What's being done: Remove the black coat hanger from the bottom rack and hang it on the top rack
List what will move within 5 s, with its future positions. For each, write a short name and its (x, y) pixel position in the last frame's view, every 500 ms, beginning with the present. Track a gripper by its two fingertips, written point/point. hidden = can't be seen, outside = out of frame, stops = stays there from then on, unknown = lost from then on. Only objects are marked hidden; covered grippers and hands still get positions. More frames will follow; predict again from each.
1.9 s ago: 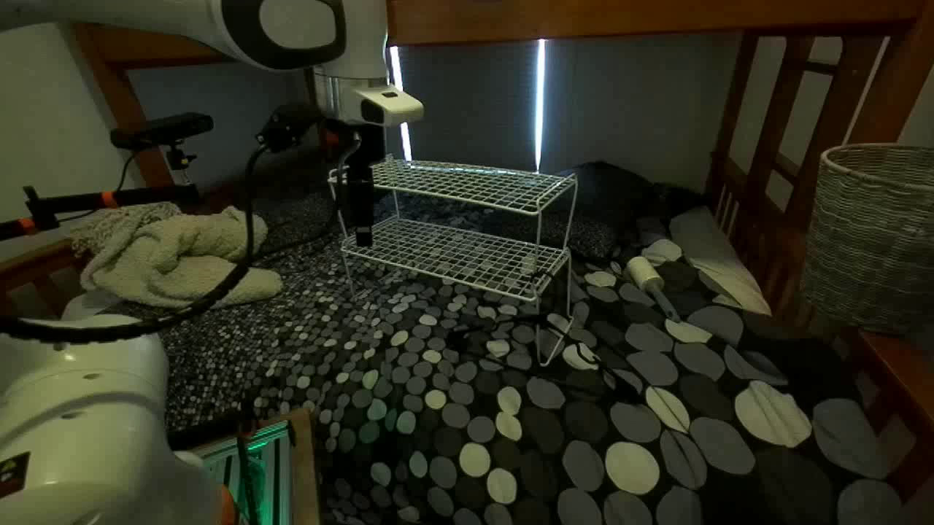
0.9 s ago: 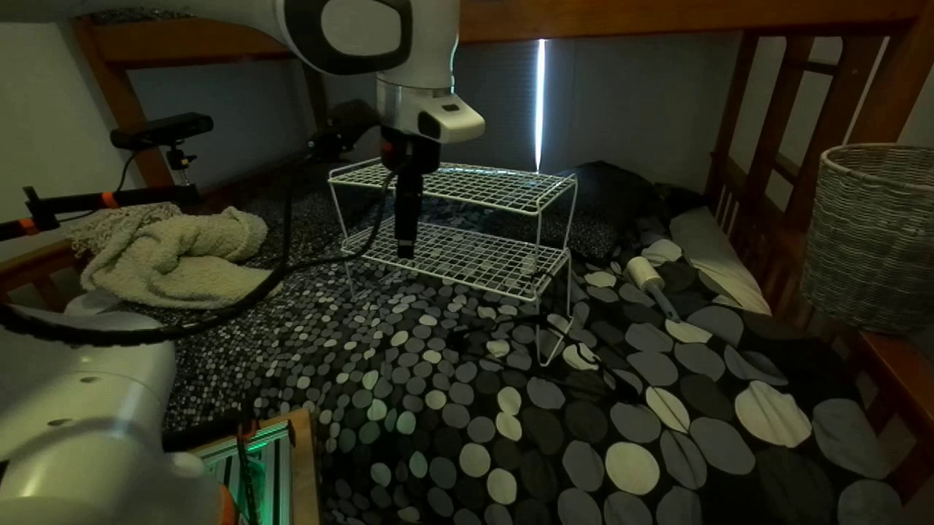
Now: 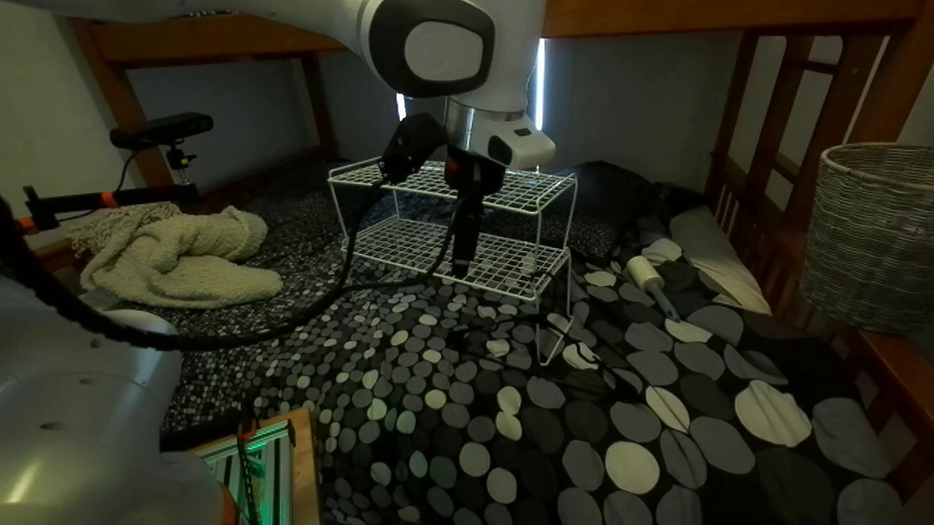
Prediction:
gripper: (461, 276)/(463, 241) (461, 276)/(463, 241) (461, 276)/(463, 241) (509, 326)/(510, 290) (542, 353)/(542, 318) (546, 350)/(546, 315) (550, 355)/(550, 322) (565, 358)/(568, 328) (566, 354)/(568, 327) (563, 351)/(566, 330) (561, 347)/(562, 341)

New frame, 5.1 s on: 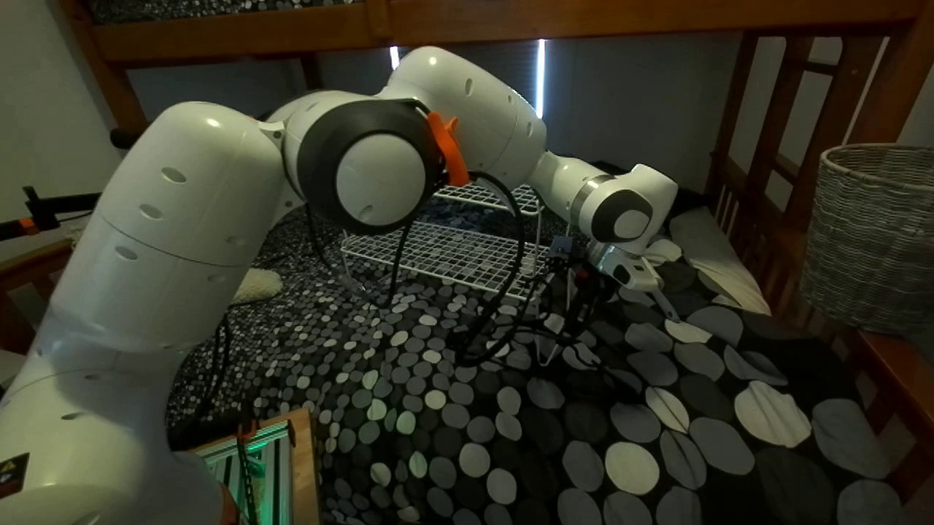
black coat hanger: (543, 350) (540, 347) (522, 333) (503, 318) (480, 296) (473, 280) (477, 278) (485, 274) (490, 270) stops
gripper: (561, 346)/(562, 343) (565, 335)/(565, 333) (546, 308)/(547, 306) (540, 302)/(540, 301) (518, 275)/(519, 275) (500, 262)/(501, 263) (501, 262)/(503, 263) (496, 258)/(499, 260) (499, 251)/(502, 253) (495, 248)/(498, 250) (494, 242)/(497, 245)

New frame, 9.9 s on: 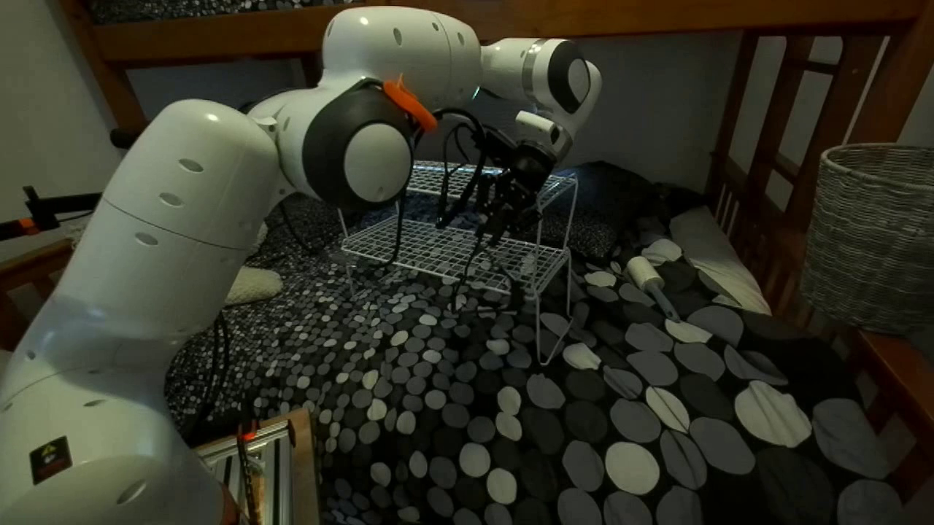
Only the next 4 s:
gripper: (480, 238)/(492, 247) (472, 206)/(507, 228) (492, 171)/(532, 186) (523, 153)/(554, 153) (543, 161)/(555, 157) (547, 163)/(537, 155) (536, 155)/(507, 147) (520, 152)/(476, 146) (521, 151)/(474, 147)

